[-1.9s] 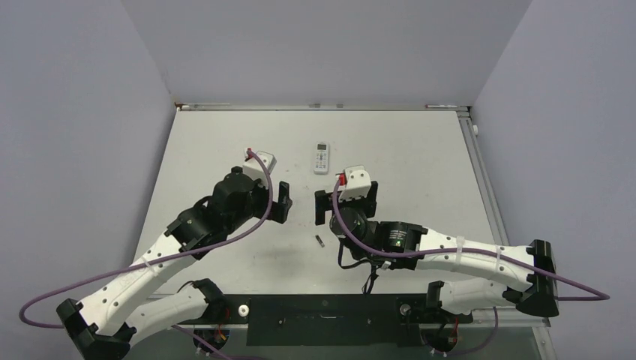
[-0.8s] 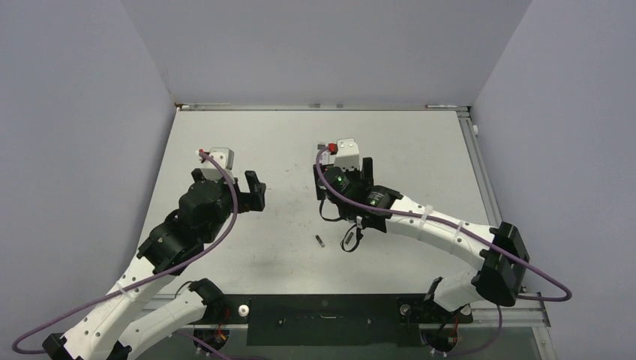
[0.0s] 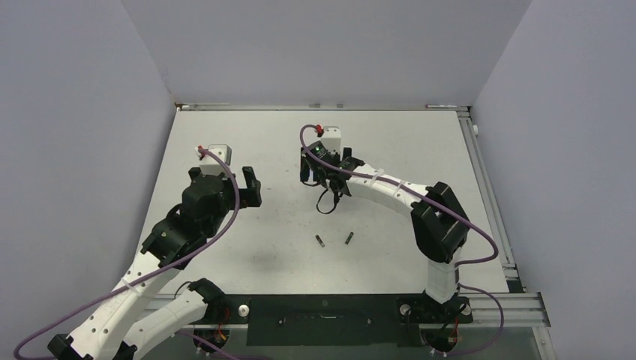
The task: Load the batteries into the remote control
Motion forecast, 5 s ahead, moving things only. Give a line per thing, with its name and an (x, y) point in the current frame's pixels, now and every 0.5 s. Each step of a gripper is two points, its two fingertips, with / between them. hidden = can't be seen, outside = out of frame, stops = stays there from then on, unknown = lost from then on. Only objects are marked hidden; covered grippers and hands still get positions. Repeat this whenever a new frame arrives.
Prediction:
white remote control: hidden hidden hidden hidden hidden hidden hidden hidden (319, 186) (316, 211) (314, 225)
left gripper: (247, 168)/(194, 169) (245, 169)/(192, 170) (244, 169)/(191, 170) (243, 170)/(191, 170) (243, 170)/(191, 170) (243, 170)/(191, 170) (243, 170)/(192, 170) (247, 170)/(195, 170) (255, 176)/(211, 171) (259, 189)/(290, 211) (294, 219)/(301, 225)
right gripper: (304, 150)/(348, 148) (303, 148)/(344, 144) (303, 148)/(341, 143) (304, 149)/(339, 145) (308, 152)/(337, 148) (312, 156)/(332, 153) (314, 159)/(330, 158) (315, 170)/(330, 167) (322, 202)/(333, 194) (324, 229)/(333, 216) (322, 243)/(330, 232)

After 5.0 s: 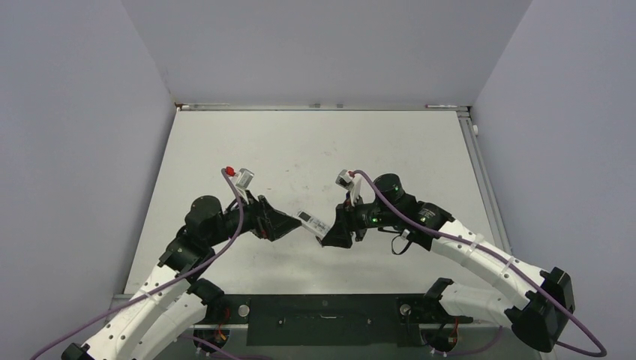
white remote control: (314, 225) (310, 230) (305, 235) stops
left gripper: (294, 219)/(301, 225) (292, 218)/(303, 231) (293, 222)/(301, 241) (289, 224)/(301, 247) (290, 225)/(302, 245) (296, 230)/(304, 241) stops
right gripper: (322, 243)/(330, 232) (322, 249)/(328, 238) (321, 253)/(327, 242) (320, 255)/(326, 244) (319, 257)/(325, 245) (319, 259)/(325, 247) (320, 253)/(327, 240) (315, 261)/(329, 242) (313, 255)/(322, 240) (311, 252)/(319, 240) (316, 250)/(321, 237)

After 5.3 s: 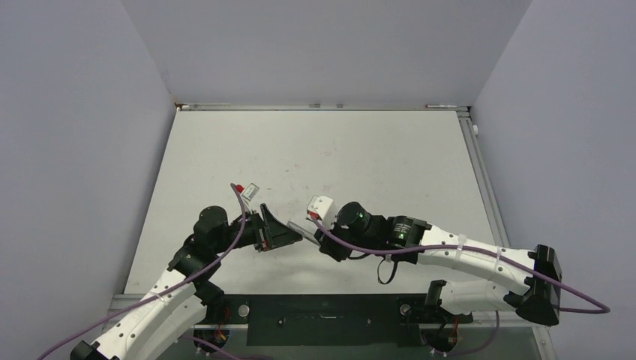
white remote control: (307, 233) (304, 241) (301, 250) (300, 254) (299, 254) (298, 255) (297, 254) (298, 251) (299, 246) stops
white battery cover: hidden hidden (312, 260) (312, 260) (311, 260) (310, 261) (309, 260) (309, 255) (311, 248) (312, 244) (310, 243)
left gripper: (299, 233)/(303, 239) (297, 239)/(301, 245) (295, 246)/(298, 251) (294, 249)/(297, 256) (292, 252)/(295, 258) (291, 253)/(294, 260) (291, 252)/(294, 259) (291, 249)/(293, 254) (291, 244)/(292, 248) stops
right gripper: (319, 249)/(323, 236) (318, 258)/(323, 245) (317, 267)/(322, 253) (316, 272)/(322, 258) (315, 273)/(320, 259) (315, 274)/(320, 260) (313, 272)/(319, 257) (314, 261)/(320, 248) (318, 254)/(321, 249) (309, 257)/(314, 252) (305, 253)/(309, 249)

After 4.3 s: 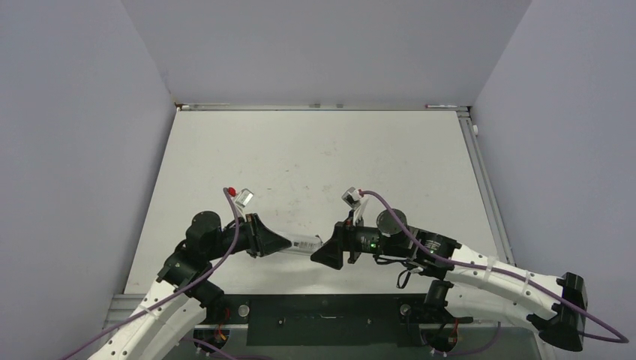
right gripper: (310, 259)/(315, 254) (307, 255)/(311, 250) (303, 251)/(307, 247) (300, 248)/(303, 244) (299, 247)/(302, 243) (297, 246)/(300, 242) (297, 247)/(300, 243) (292, 250)/(295, 246) (295, 249)/(298, 245) (300, 250)/(303, 246) (300, 250)/(303, 246)

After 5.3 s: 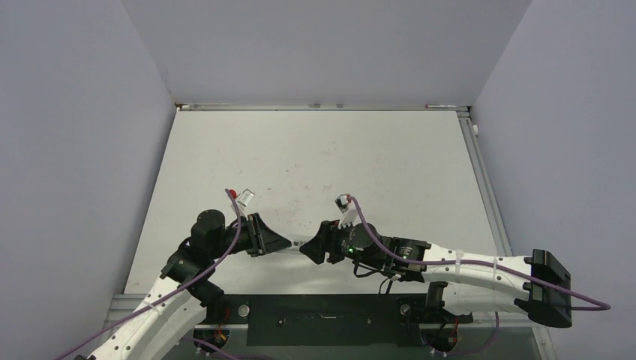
white remote control: (298, 244) (298, 244) (297, 244) (297, 244) (296, 244) (296, 244) (295, 244) (290, 245) (285, 244) (285, 244) (293, 249)
white battery cover: (310, 244) (310, 244) (309, 244) (309, 244) (308, 244) (308, 244) (307, 245) (308, 248) hidden (346, 288) (349, 290)
right gripper: (299, 250)/(302, 246) (299, 250)/(302, 246) (299, 250)/(302, 246) (300, 250)/(303, 246) (301, 250)/(304, 246) (300, 249)/(303, 245) (298, 249)/(301, 245) (300, 252)/(303, 248) (303, 254)/(306, 250) (308, 255)/(312, 251) (323, 267)/(330, 264)

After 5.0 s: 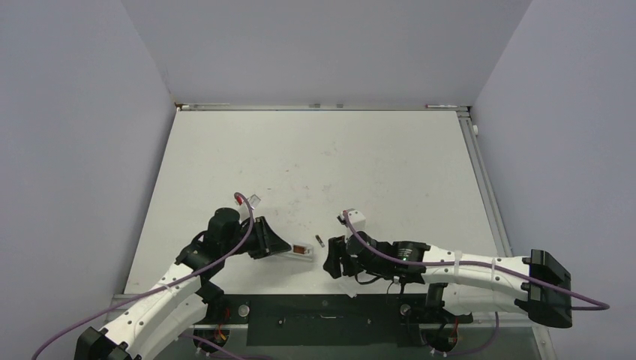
white remote control: (293, 250) (294, 249) (294, 249) (294, 249) (294, 249) (294, 249) (296, 250) (298, 252) (300, 257) (301, 261) (301, 263)
left gripper: (291, 246)/(291, 250) (292, 245)/(292, 249) (292, 245)/(292, 249) (292, 245)/(292, 249) (292, 245)/(292, 249) (292, 245)/(292, 249) (293, 246)/(293, 250) (296, 248)/(295, 252) (299, 253)/(297, 258) (300, 258)/(286, 270) (299, 260)/(281, 274)
right gripper: (324, 268)/(331, 265) (340, 289)/(354, 284) (341, 291)/(355, 287) (342, 291)/(354, 288) (344, 288)/(354, 285) (363, 265)/(373, 262) (379, 241)/(395, 238) (364, 233)/(388, 227) (343, 252)/(350, 227) (327, 270)/(324, 237) (320, 277)/(317, 245)

